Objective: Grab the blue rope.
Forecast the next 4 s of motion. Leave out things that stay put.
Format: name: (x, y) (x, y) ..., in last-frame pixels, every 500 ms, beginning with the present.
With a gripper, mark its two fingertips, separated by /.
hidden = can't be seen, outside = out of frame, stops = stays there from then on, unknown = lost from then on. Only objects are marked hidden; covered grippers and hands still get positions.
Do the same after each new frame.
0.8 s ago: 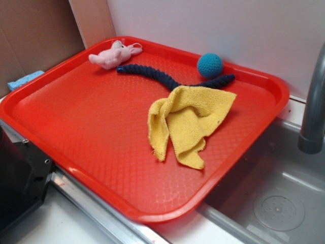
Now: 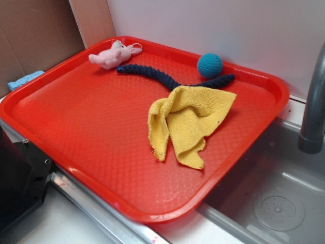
dark blue rope: (174, 85) (174, 85) (174, 85) (174, 85) (174, 85) (174, 85) (172, 89) (129, 63) (87, 37)
robot's right gripper: outside (53, 2)/outside (95, 28)/(135, 14) (124, 55)/(158, 40) (140, 82)/(172, 70) (150, 85)/(174, 75) (153, 83)/(167, 78) (135, 53)/(150, 51) (102, 13)/(116, 12)

